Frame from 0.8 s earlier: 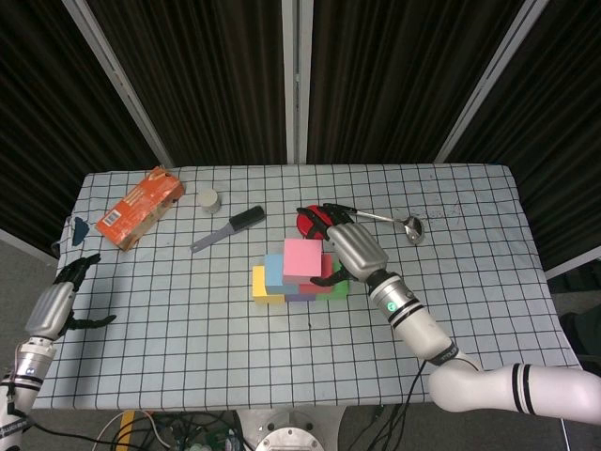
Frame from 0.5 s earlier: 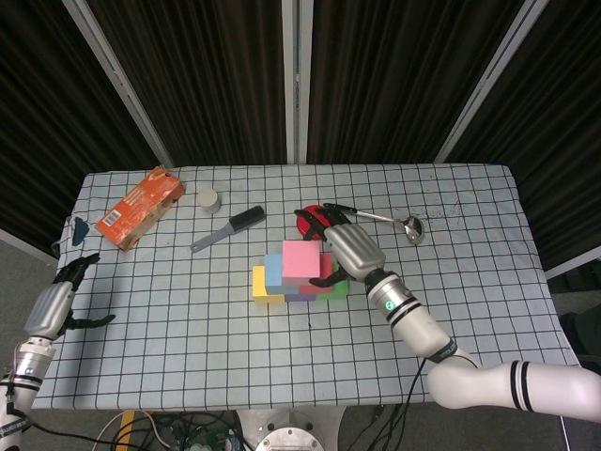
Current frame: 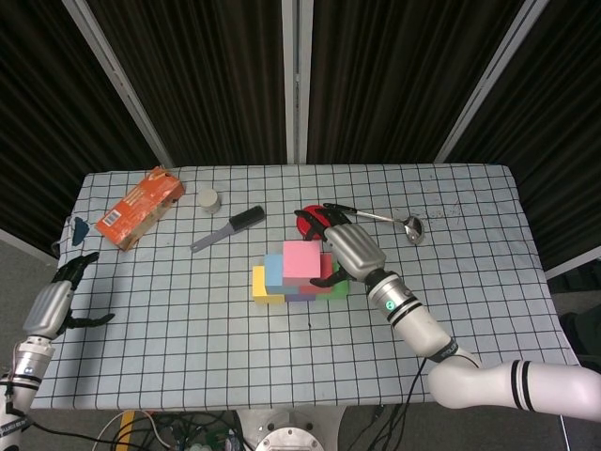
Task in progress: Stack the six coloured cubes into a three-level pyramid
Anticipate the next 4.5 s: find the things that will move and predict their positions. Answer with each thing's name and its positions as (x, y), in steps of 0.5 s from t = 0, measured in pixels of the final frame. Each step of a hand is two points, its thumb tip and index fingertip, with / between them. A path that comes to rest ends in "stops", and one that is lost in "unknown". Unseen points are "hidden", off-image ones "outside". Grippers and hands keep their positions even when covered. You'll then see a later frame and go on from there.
left robot hand: (114, 315)/(99, 254) (115, 315)/(100, 254) (115, 315)/(100, 254) (114, 315)/(99, 254) (114, 315)/(99, 254) (114, 316)/(99, 255) (112, 312)/(95, 251) (97, 303)/(72, 239) (75, 305)/(45, 238) (69, 317)/(42, 248)
right robot hand: (311, 281)/(304, 240) (308, 280)/(302, 240) (308, 281)/(303, 240) (307, 279)/(302, 239) (307, 280)/(303, 239) (308, 283)/(298, 232) (319, 287)/(300, 218) (387, 287)/(383, 214) (495, 311)/(519, 241) (531, 339)/(570, 276)

